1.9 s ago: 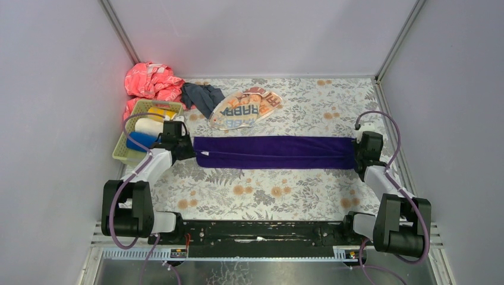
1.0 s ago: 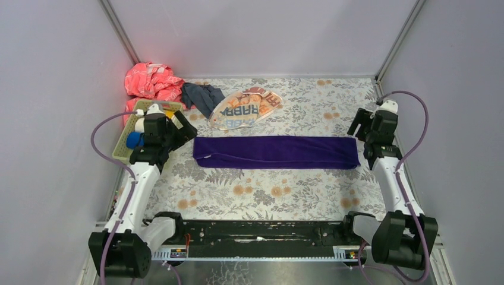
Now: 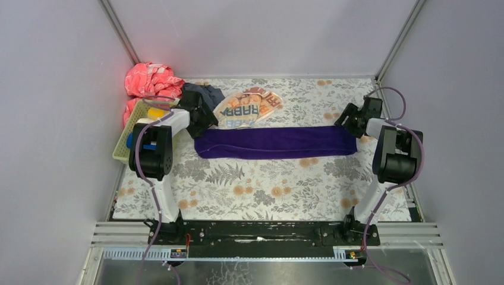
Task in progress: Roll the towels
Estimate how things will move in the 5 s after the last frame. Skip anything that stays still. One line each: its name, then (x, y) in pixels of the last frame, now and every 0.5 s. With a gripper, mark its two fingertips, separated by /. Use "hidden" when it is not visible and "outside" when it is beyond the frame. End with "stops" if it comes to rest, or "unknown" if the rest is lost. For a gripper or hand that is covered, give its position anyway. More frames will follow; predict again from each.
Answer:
robot's left gripper: (200, 134)/(214, 124) (197, 134)/(214, 124) (204, 153)/(221, 143) (204, 151)/(220, 142) (201, 151)/(218, 142) (195, 154)/(211, 144) (188, 155)/(204, 145) (191, 153)/(200, 146) (194, 155)/(198, 152) (194, 150)/(195, 149) (192, 155)/(194, 154)
robot's right gripper: (336, 124)/(348, 131) (337, 124)/(350, 133) (331, 138)/(342, 148) (335, 140)/(347, 150) (338, 141)/(351, 152) (342, 143)/(355, 154) (346, 143)/(360, 154) (338, 135)/(350, 144) (335, 135)/(346, 143) stops

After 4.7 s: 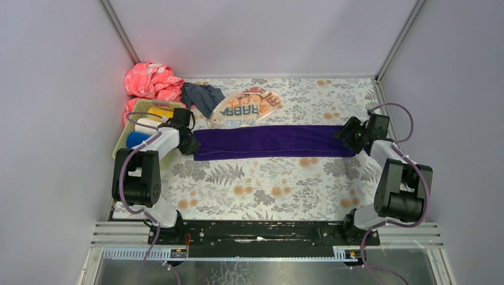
robot's right gripper: (333, 135)/(344, 144) (335, 138)/(345, 146) (345, 145)/(353, 151) (347, 147)/(351, 151) (349, 149)/(351, 151) (349, 150)/(351, 151) (337, 146)/(341, 151) (336, 146)/(340, 152) (339, 143)/(342, 148) (340, 142)/(343, 147) (346, 141)/(350, 146)

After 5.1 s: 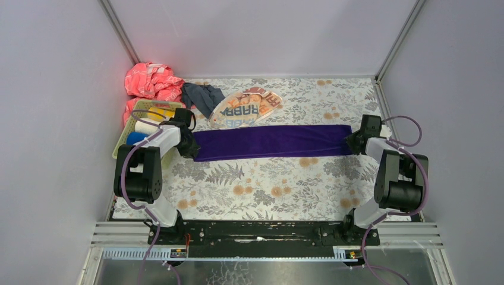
robot's left gripper: (192, 156)/(194, 156) (192, 156)/(194, 156) (192, 156)/(193, 155) (191, 154)/(191, 154) (190, 156)/(191, 156) (188, 152)/(188, 152) (187, 160)/(189, 159) (180, 146)/(193, 140) (193, 143)/(207, 136) (190, 141)/(204, 134) (191, 140)/(208, 131)
robot's right gripper: (348, 141)/(351, 146) (353, 143)/(355, 146) (356, 145)/(356, 145) (358, 148)/(358, 148) (356, 155)/(356, 155) (358, 154)/(358, 154) (357, 159)/(358, 159) (355, 140)/(363, 148) (337, 130)/(345, 137) (343, 125)/(351, 133) (340, 133)/(348, 141)

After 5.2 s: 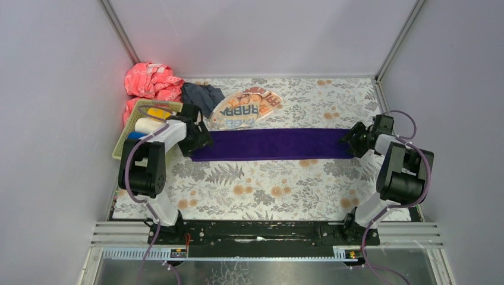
purple towel: (272, 145) (273, 153) (274, 154) (274, 154) (278, 154) (289, 153) (297, 153) (284, 152) (275, 152) stops
robot's left gripper: (193, 155)/(209, 146) (187, 169)/(203, 159) (188, 145)/(207, 137) (188, 145)/(208, 139) (187, 145)/(207, 138) (187, 145)/(207, 139) (187, 145)/(207, 139) (190, 146)/(210, 139) (194, 148)/(213, 142) stops
robot's right gripper: (338, 141)/(346, 150) (347, 148)/(358, 159) (348, 143)/(362, 149) (348, 150)/(359, 152) (348, 151)/(348, 151) (392, 149)/(392, 149) (346, 133)/(346, 133) (288, 136)/(288, 136) (263, 135)/(263, 135) (250, 137)/(250, 137) (244, 145)/(244, 145)

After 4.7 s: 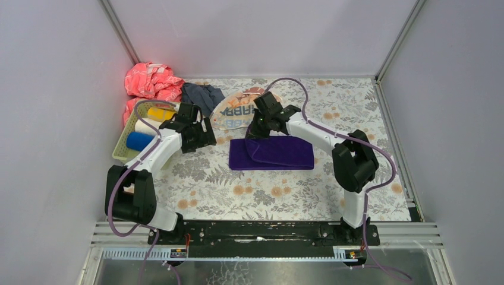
robot's left gripper: (195, 149)/(214, 143) (197, 150)/(215, 144) (197, 150)/(216, 145) (207, 150)/(226, 146) (243, 153)/(255, 152) (225, 164)/(236, 159) (230, 145)/(242, 138) (230, 154)/(239, 148) (220, 148)/(231, 141) (235, 143)/(244, 138) (231, 140)/(241, 133)
robot's right gripper: (247, 137)/(247, 137) (242, 147)/(242, 147) (236, 146)/(239, 148) (243, 144)/(252, 146) (288, 132)/(298, 136) (295, 135)/(303, 140) (291, 139)/(298, 145) (290, 161)/(298, 168) (292, 156)/(300, 162) (292, 136)/(300, 142) (293, 134)/(301, 141)

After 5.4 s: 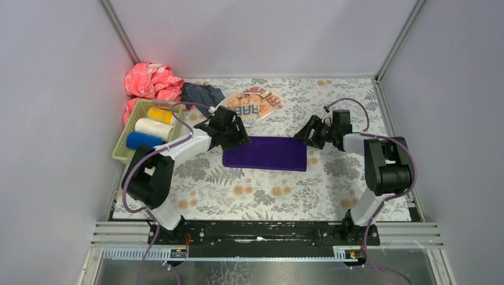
purple towel: (265, 153) (259, 158) (253, 164) (248, 167) (254, 163) (259, 160) (258, 161) (257, 163) (255, 169) stops
robot's left gripper: (236, 146)/(249, 140) (223, 156)/(236, 151) (213, 143)/(231, 138) (226, 145)/(239, 142) (252, 135)/(265, 137) (258, 132)/(275, 136) (242, 161)/(256, 160) (246, 181)/(256, 181) (233, 186)/(246, 183) (229, 196)/(243, 187) (231, 202)/(242, 191)
robot's right gripper: (295, 136)/(304, 142) (291, 149)/(302, 153) (276, 192)/(289, 192) (270, 173)/(279, 170) (263, 190)/(273, 187) (263, 189)/(275, 184) (273, 183)/(283, 178) (263, 194)/(269, 190) (259, 210)/(268, 201) (266, 211)/(271, 199) (266, 213)/(269, 202)

